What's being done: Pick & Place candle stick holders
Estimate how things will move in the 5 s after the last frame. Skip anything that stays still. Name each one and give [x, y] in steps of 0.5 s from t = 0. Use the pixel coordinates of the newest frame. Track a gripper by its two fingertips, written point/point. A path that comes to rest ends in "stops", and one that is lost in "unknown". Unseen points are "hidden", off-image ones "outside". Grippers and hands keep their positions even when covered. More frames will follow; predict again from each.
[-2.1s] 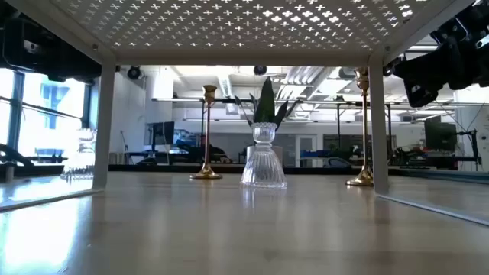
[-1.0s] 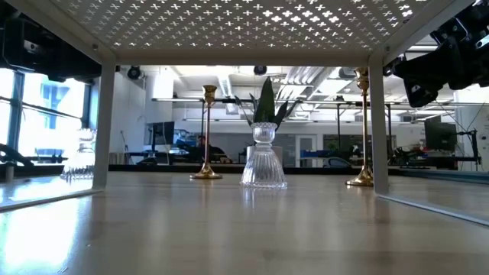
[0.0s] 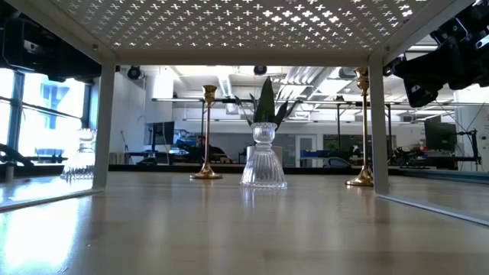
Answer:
robot's right gripper: [394, 75]/[394, 75] [394, 75]/[394, 75] [394, 75]/[394, 75] [394, 75]/[394, 75] [387, 65]/[387, 65] [389, 55]/[389, 55] [394, 49]/[386, 59] [394, 39]/[385, 47] outside/[395, 3] [414, 50]/[410, 60] [420, 93]/[418, 101]

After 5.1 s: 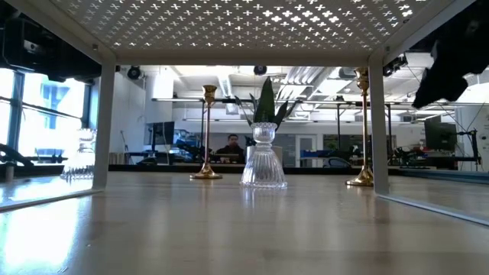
robot's right gripper: [415, 99]/[413, 108] [386, 121]/[386, 126] [375, 116]/[375, 120] [373, 112]/[373, 116] [370, 107]/[370, 111] [370, 107]/[371, 112] [370, 107]/[370, 111] [369, 105]/[369, 109] [366, 102]/[366, 107] [358, 114]/[359, 117] [356, 116]/[357, 119]

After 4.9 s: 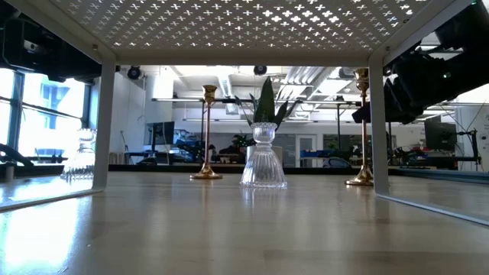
brass candlestick holder: [364, 128] [364, 128] [359, 117] [355, 107] hidden hidden hidden hidden hidden hidden hidden
robot's right gripper: [356, 116]/[357, 119] [356, 116]/[357, 119] [356, 117]/[357, 118] [346, 94]/[346, 94] [332, 31]/[332, 31] outside outside outside outside outside outside

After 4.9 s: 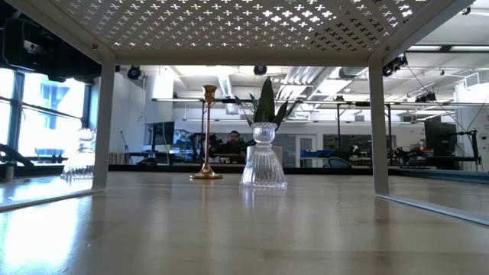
robot's right gripper: outside outside outside outside outside outside outside outside outside outside/[392, 16] [410, 17]/[398, 37]

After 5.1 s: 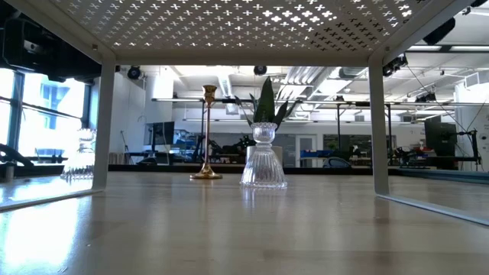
robot's left gripper: [141, 62]/[141, 62] [141, 62]/[141, 62] [141, 62]/[141, 62] [139, 59]/[139, 59] [141, 56]/[141, 56] [146, 55]/[146, 55] [138, 4]/[138, 4] [133, 7]/[133, 7] [130, 46]/[130, 46] [143, 51]/[143, 51] [143, 55]/[143, 55]
robot's right gripper: [415, 9]/[400, 32] [418, 41]/[402, 61] [413, 41]/[395, 58] [415, 12]/[395, 32] [413, 14]/[394, 32] [412, 16]/[393, 32] [411, 19]/[393, 35] [411, 25]/[393, 41] [407, 22]/[391, 38] [408, 20]/[391, 38] [409, 19]/[392, 37]

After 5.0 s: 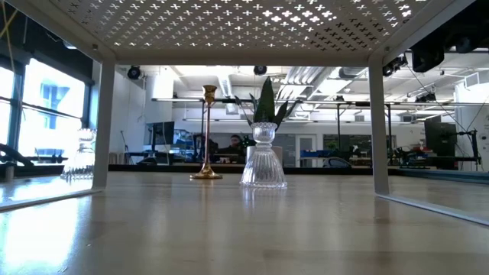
robot's left gripper: [143, 55]/[143, 55] [141, 59]/[139, 58] [119, 82]/[121, 84] [112, 97]/[114, 100] [108, 105]/[110, 106] [110, 106]/[114, 106] [110, 109]/[115, 109] [111, 116]/[115, 116] [111, 116]/[115, 117] [111, 116]/[115, 117] [107, 120]/[111, 121]
robot's right gripper: [409, 19]/[392, 37] [409, 19]/[392, 37] [409, 19]/[392, 37] [409, 19]/[392, 37] [410, 19]/[392, 37] [414, 17]/[395, 36] [415, 17]/[395, 35] [417, 17]/[396, 36] [420, 14]/[398, 34] stops

